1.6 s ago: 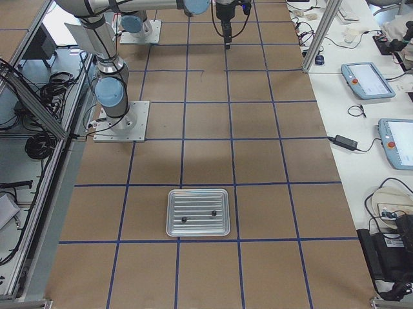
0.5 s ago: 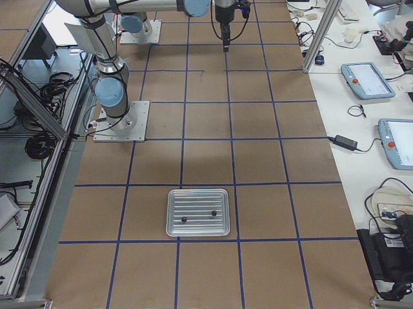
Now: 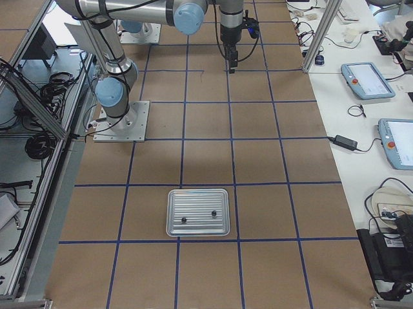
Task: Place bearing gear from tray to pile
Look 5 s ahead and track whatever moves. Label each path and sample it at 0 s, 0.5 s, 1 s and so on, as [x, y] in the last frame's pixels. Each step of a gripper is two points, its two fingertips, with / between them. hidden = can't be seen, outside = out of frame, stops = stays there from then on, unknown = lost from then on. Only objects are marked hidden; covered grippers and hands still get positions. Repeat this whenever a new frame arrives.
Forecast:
robot's right gripper: [227, 57]/[231, 70] [218, 105]/[224, 122] [202, 172]/[208, 192] [186, 204]/[192, 224] [182, 208]/[187, 226] [183, 213]/[187, 227] [183, 214]/[187, 226] [183, 215]/[187, 225] [183, 217]/[186, 224] [184, 218]/[186, 223] [191, 195]/[193, 200]

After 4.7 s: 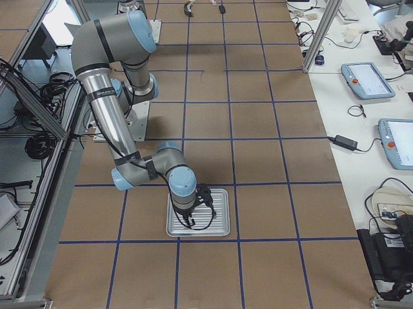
small black bearing gear: hidden hidden hidden [225, 69] hidden hidden hidden [208, 82] [205, 83] [202, 85] [200, 85]
robot's left gripper: outside outside outside outside outside outside outside/[220, 7] [221, 6]/[222, 13] [223, 21]/[225, 29] [219, 44]/[222, 53] [210, 64]/[215, 73]
robot's right gripper: [185, 217]/[187, 222] [195, 176]/[198, 181] [211, 111]/[213, 116] [224, 70]/[224, 73] [232, 58]/[231, 61] [230, 58]/[230, 61] [232, 57]/[232, 62] [237, 54]/[238, 64] [235, 73]/[243, 85] [231, 119]/[240, 135] [229, 163]/[234, 180]

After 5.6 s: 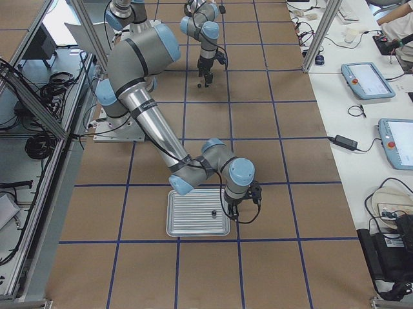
small black bearing gear: [199, 85] [199, 85] [199, 85] [203, 80] [209, 71] [217, 48] [224, 25] hidden hidden hidden hidden
small black bearing gear: [214, 213] [214, 213] [214, 213] [213, 213] [213, 213] hidden hidden hidden hidden [205, 216] [205, 217]
ribbed metal tray: [198, 212] [198, 212] [198, 212] [198, 212] [197, 212] [195, 212] [193, 212] [192, 212] [191, 214] stops
robot's left gripper: [202, 75]/[207, 85] [199, 77]/[204, 87] [199, 80]/[203, 87] [199, 83]/[201, 85] [204, 76]/[204, 77] [220, 49]/[220, 51] [224, 19]/[224, 21] outside/[216, 1] outside outside outside
robot's right gripper: [229, 200]/[231, 215] [221, 205]/[222, 219] [218, 204]/[219, 216] [216, 204]/[217, 216] [214, 207]/[215, 216] [213, 208]/[214, 216] [209, 209]/[210, 217] [208, 210]/[209, 218] [207, 212]/[208, 217] stops

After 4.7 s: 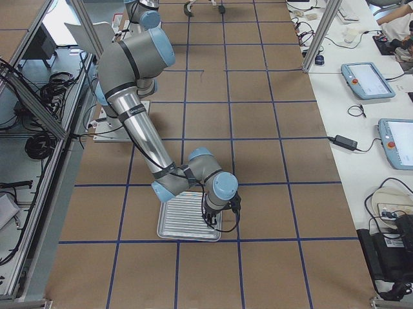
small black bearing gear: [205, 216] [205, 217] [205, 218] [205, 221] hidden hidden hidden hidden hidden [223, 165] hidden
robot's left gripper: outside outside outside outside outside outside outside outside/[220, 1] outside stops
robot's right gripper: [207, 215]/[207, 215] [207, 214]/[207, 217] [207, 210]/[209, 221] [207, 211]/[209, 222] [206, 214]/[209, 225] [205, 215]/[207, 225] [203, 216]/[206, 226] [203, 219]/[205, 224] [209, 208]/[211, 213] [224, 153]/[226, 157] [228, 94]/[227, 97]

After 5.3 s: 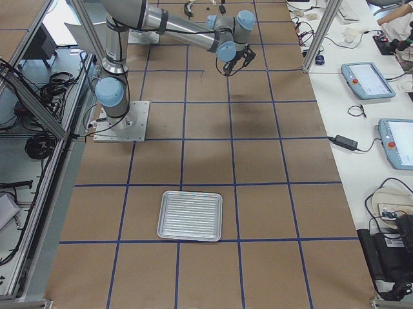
robot's left gripper: outside/[223, 2] outside/[223, 4] outside/[224, 6] [228, 8]/[226, 15] [231, 27]/[227, 36] [232, 45]/[228, 53] [232, 55]/[228, 63] [231, 59]/[227, 67] [230, 63]/[228, 67] [231, 62]/[230, 64] [234, 54]/[233, 56]
robot's right gripper: [228, 74]/[226, 77] [227, 63]/[224, 65] [235, 67]/[229, 75] [233, 74]/[229, 85] [231, 55]/[228, 67] [229, 40]/[228, 52] [230, 38]/[228, 51] [232, 40]/[231, 53] stops

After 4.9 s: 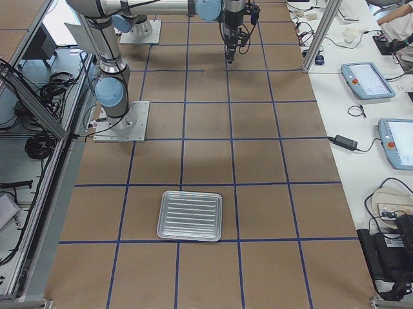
robot's left gripper: [233, 57]/[232, 59] [236, 31]/[235, 33] [228, 13]/[228, 15] [216, 5]/[216, 7] [211, 4]/[211, 6] [211, 6]/[211, 7] [212, 2]/[211, 8] [212, 1]/[211, 8] [211, 2]/[210, 7] outside/[211, 5] outside
robot's right gripper: [232, 42]/[232, 54] [235, 47]/[234, 59] [237, 46]/[236, 58] [240, 42]/[240, 55] [241, 43]/[240, 56] [237, 58]/[236, 70] [230, 45]/[229, 58] [231, 31]/[229, 43] [240, 41]/[240, 54] [233, 46]/[232, 58] [226, 42]/[226, 54]

